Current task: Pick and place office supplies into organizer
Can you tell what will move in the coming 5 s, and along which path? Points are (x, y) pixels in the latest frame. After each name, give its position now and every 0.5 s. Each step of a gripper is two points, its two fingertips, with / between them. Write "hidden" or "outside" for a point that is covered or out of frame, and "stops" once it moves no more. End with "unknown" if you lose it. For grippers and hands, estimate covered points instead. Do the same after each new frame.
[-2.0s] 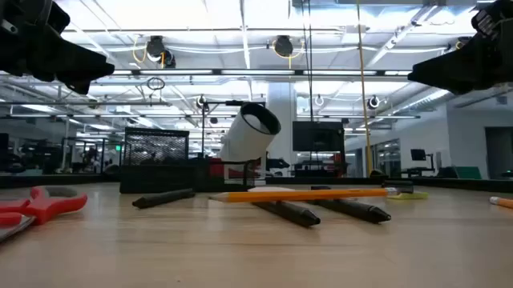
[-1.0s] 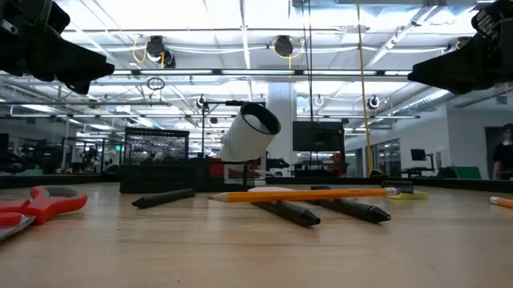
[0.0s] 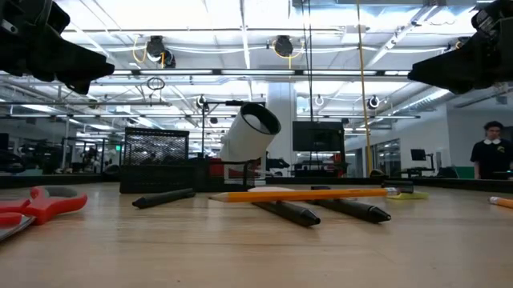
orange pencil: (303, 194) (303, 194) (303, 194) (303, 194) (303, 194) (303, 194) (303, 194) (302, 193) (298, 187) (279, 140) (260, 97)
robot's left gripper: (115, 68)/(106, 60) (115, 68)/(106, 59) (115, 67)/(106, 59) (115, 67)/(106, 59) (115, 67)/(106, 59) (115, 67)/(106, 59) (115, 67)/(106, 59) (115, 67)/(106, 59) (115, 67)/(106, 58) (116, 38)/(107, 23) (117, 32)/(110, 12)
robot's right gripper: (413, 78)/(409, 85) (433, 62)/(417, 84) (464, 58)/(427, 75) (433, 86)/(388, 94) (371, 174)/(343, 165) (383, 191)/(352, 182) (388, 201)/(358, 191) (387, 205)/(373, 201) (379, 200)/(376, 200) (360, 168)/(356, 167) (339, 137)/(335, 137)

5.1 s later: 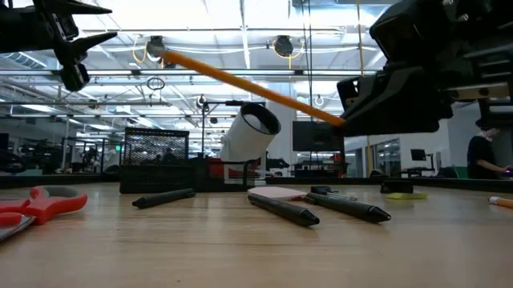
orange pencil: (256, 90) (241, 77) (225, 64) (213, 55) (213, 60) (215, 65) (213, 64) (216, 70) (205, 83) (191, 96) (177, 109)
robot's left gripper: (117, 35)/(111, 15) (124, 94)/(127, 73) (137, 91)/(142, 67) (172, 52)/(177, 22) (176, 82)/(186, 52) (176, 79)/(186, 48) (192, 68)/(203, 33) (199, 75)/(212, 35) (196, 74)/(208, 37) (201, 71)/(202, 67) (163, 122)/(164, 115)
robot's right gripper: (335, 131)/(331, 130) (316, 121)/(313, 120) (307, 114)/(305, 113) (296, 101)/(294, 99) (298, 106)/(296, 104) (299, 107)/(297, 105) (295, 104)/(293, 102) (299, 110)/(297, 108) (304, 103)/(301, 100) (308, 101)/(304, 99) (319, 55)/(306, 56)

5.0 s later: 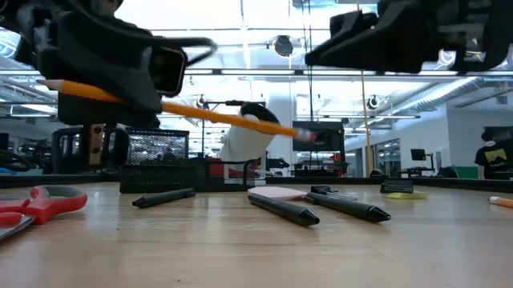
orange pencil: (177, 109) (215, 47) (238, 20) (256, 0) (252, 0) (248, 0) (248, 0) (255, 6) (234, 28) (203, 59) (195, 84)
robot's left gripper: (163, 122)/(164, 115) (203, 63)/(202, 54) outside outside outside outside outside (218, 14)/(214, 0) outside outside outside
robot's right gripper: (319, 55)/(306, 56) outside outside/(382, 8) outside outside outside outside outside outside (205, 10)/(206, 10) (194, 39)/(194, 39)

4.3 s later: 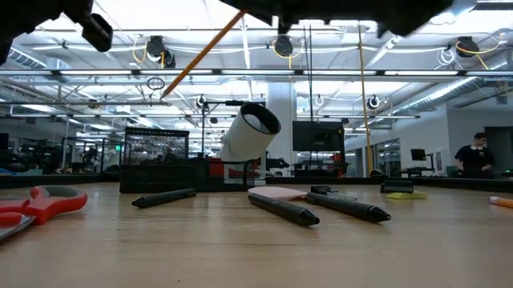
orange pencil: (207, 50) (198, 74) (190, 99) (181, 135) stops
robot's left gripper: outside outside outside outside outside (112, 6)/outside outside (129, 31)/(124, 23) (135, 45)/(131, 37) (137, 56)/(134, 49) (130, 24)/(125, 17)
robot's right gripper: outside (204, 17)/(204, 18) (179, 56)/(179, 56) (176, 61)/(178, 62) (174, 55)/(176, 59) (180, 72)/(183, 77) (211, 61)/(210, 72) (331, 38)/(329, 48) (388, 108)/(383, 111) (400, 133)/(395, 136) (398, 127)/(393, 131)

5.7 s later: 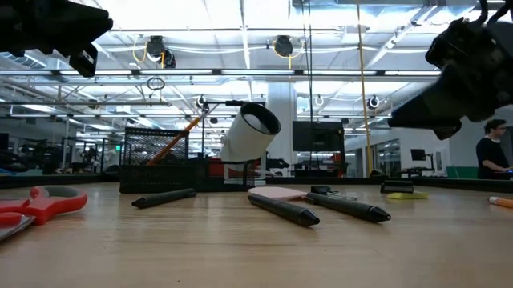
robot's right gripper: (390, 113)/(388, 120) (371, 84)/(372, 93) (341, 70)/(347, 88) (311, 124)/(339, 152) (343, 136)/(392, 151) (368, 152)/(429, 158) (367, 170)/(424, 175) (368, 177)/(423, 182) (364, 186)/(421, 192) (375, 189)/(422, 193) (381, 198)/(417, 204)

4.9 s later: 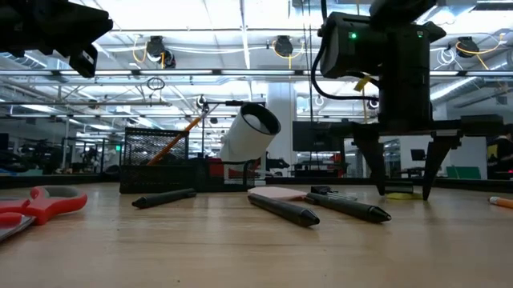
small dark rectangular block: (398, 186) (402, 186) (402, 186) (402, 186) (398, 184) (381, 175) (350, 154) (309, 138) (250, 125) (210, 126) (182, 122)
robot's right gripper: (380, 199)/(418, 204) (381, 197)/(415, 202) (381, 197)/(415, 202) (382, 197)/(411, 202) (382, 197)/(409, 201) (368, 185)/(394, 190) (332, 156)/(356, 163) (292, 143)/(314, 149) (235, 129)/(255, 136) (193, 128)/(214, 136) (166, 125)/(187, 136)

